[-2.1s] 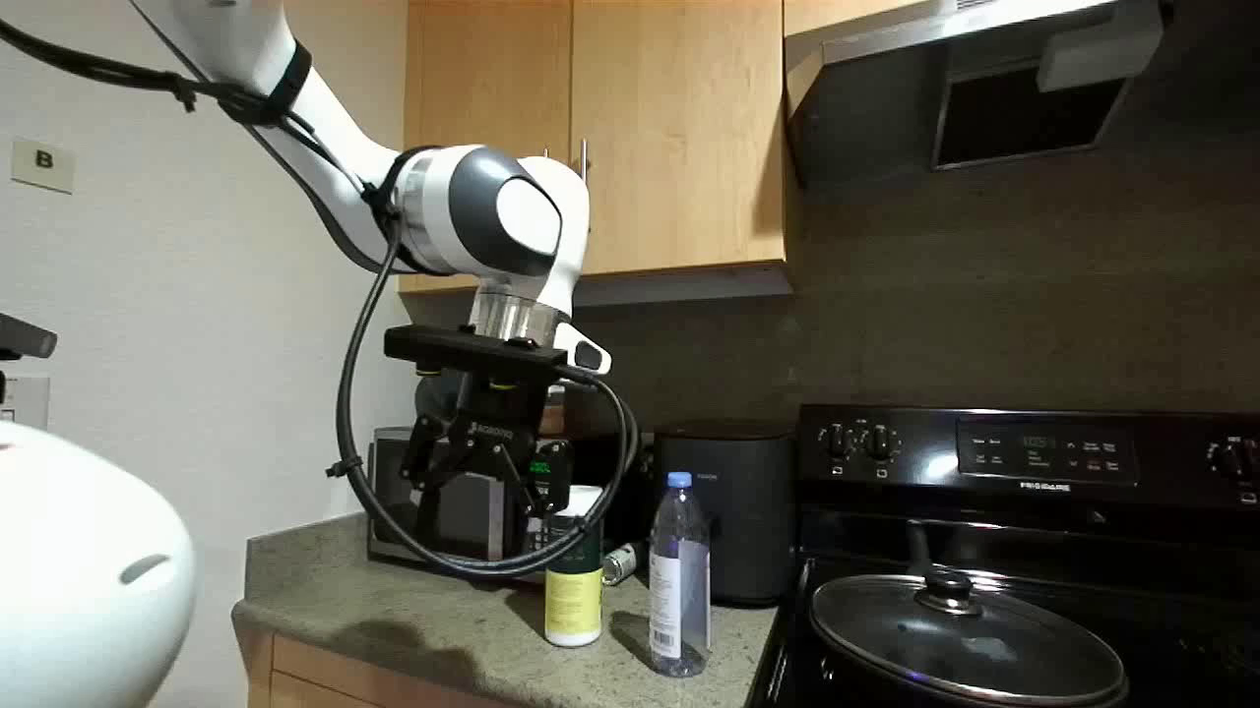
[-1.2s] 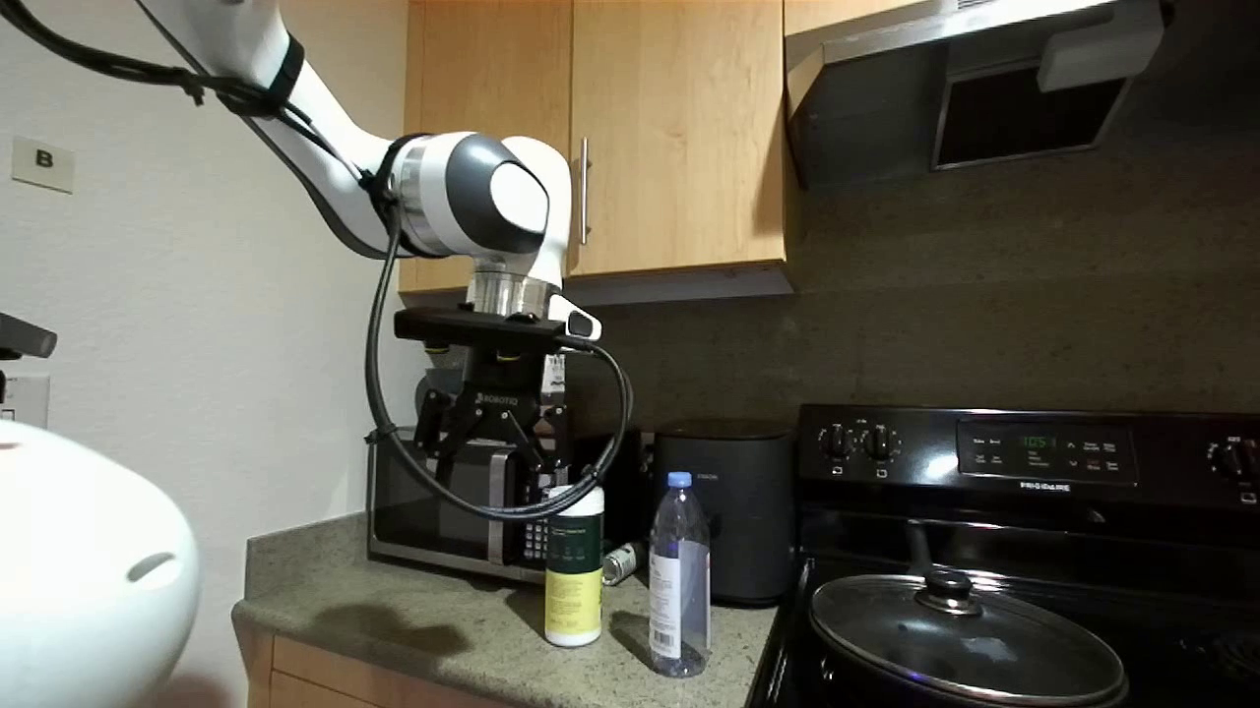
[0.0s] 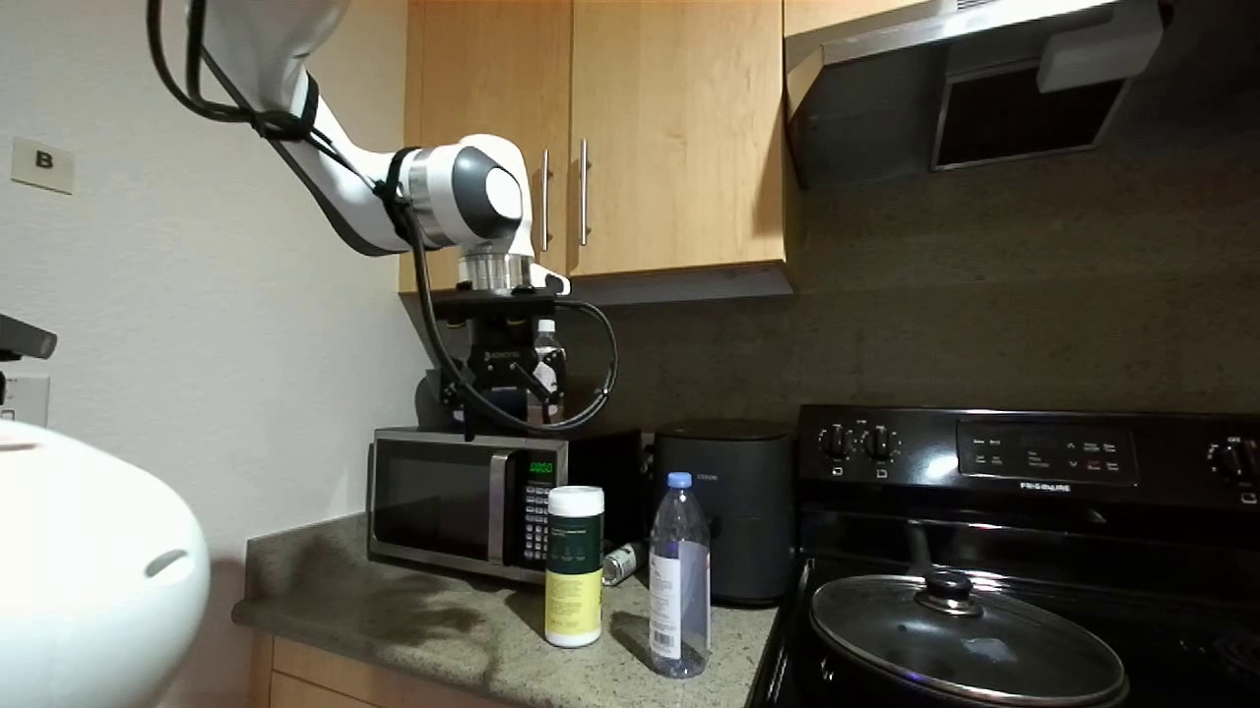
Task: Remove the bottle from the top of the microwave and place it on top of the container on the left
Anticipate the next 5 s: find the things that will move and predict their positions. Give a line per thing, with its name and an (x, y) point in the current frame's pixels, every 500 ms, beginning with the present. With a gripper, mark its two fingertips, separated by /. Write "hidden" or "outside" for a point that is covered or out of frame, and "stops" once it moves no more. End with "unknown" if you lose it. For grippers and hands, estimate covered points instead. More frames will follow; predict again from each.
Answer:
gripper: (545, 435)/(475, 440) (569, 381)/(511, 396) (572, 364)/(520, 381) (551, 368)/(497, 375) (543, 365)/(491, 366) (545, 360)/(498, 358) (550, 363)/(505, 359) (555, 364)/(512, 361) (561, 364)/(519, 363) (568, 366)/(525, 365) (568, 372)/(534, 371)

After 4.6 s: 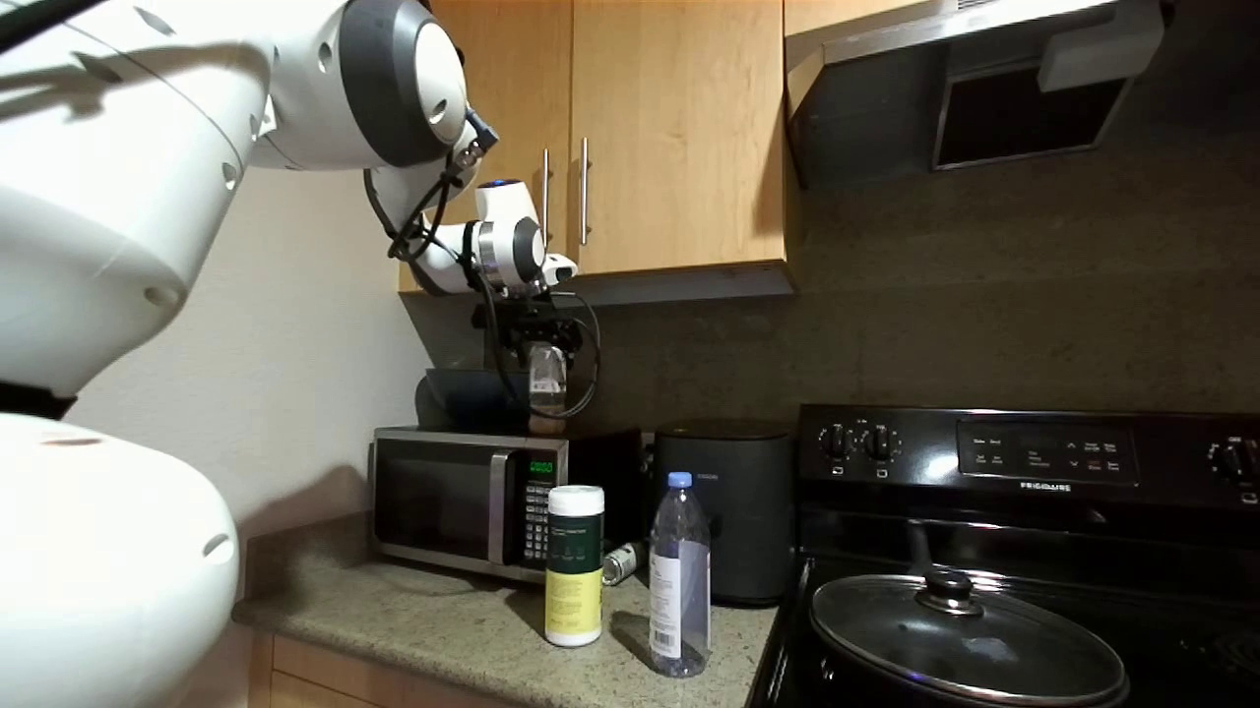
white-capped bottle of brown tea: (547, 382) (549, 382) (536, 379) (522, 376) (524, 382) (536, 404) (545, 418) (563, 409) (564, 406) (573, 415) (577, 421)
gripper: (569, 367)/(527, 366) (567, 373)/(537, 372) (562, 373)/(538, 372) (539, 368)/(514, 364) (540, 376)/(515, 372) (557, 396)/(533, 394) (555, 419)/(533, 415) (581, 396)/(560, 395) (577, 396)/(556, 396) (587, 404)/(566, 403) (591, 413)/(570, 411)

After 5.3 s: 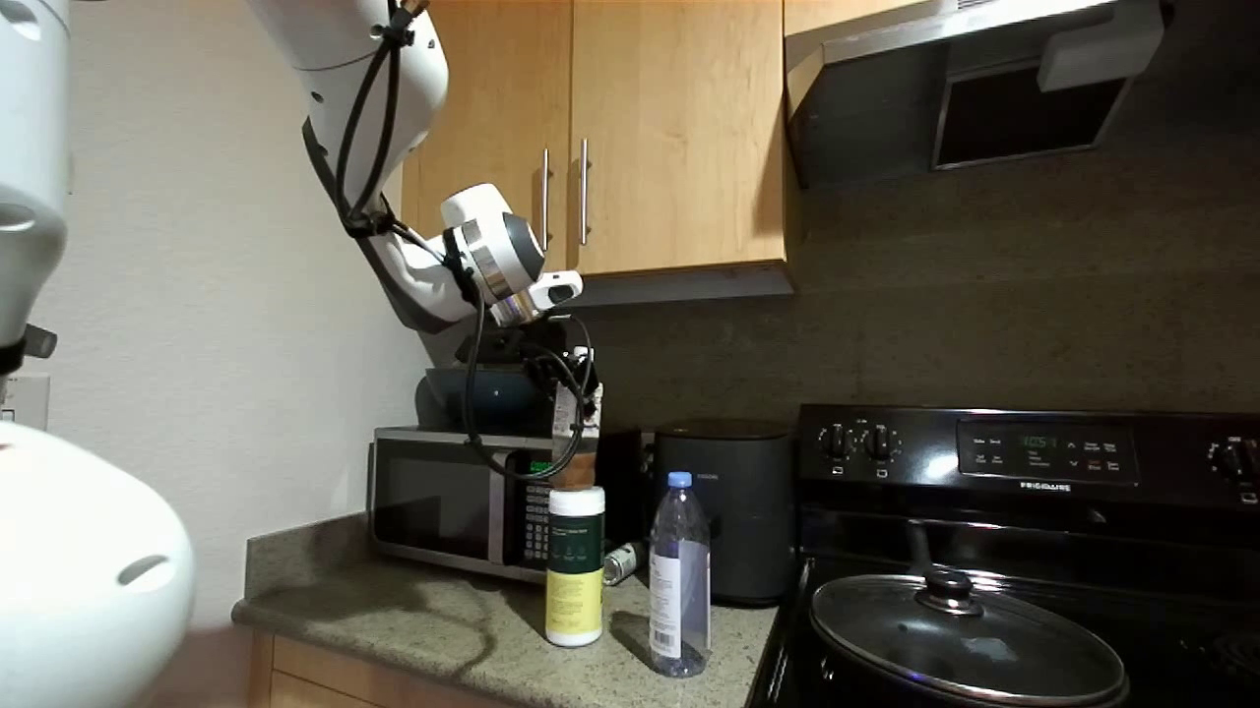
gripper: (591, 413)/(570, 411) (594, 413)/(573, 412) (597, 412)/(569, 410) (599, 408)/(563, 407) (572, 405)/(535, 401) (549, 388)/(508, 386) (546, 387)/(505, 384) (541, 399)/(501, 394) (540, 408)/(501, 403) (533, 413)/(494, 413) (518, 398)/(481, 403)

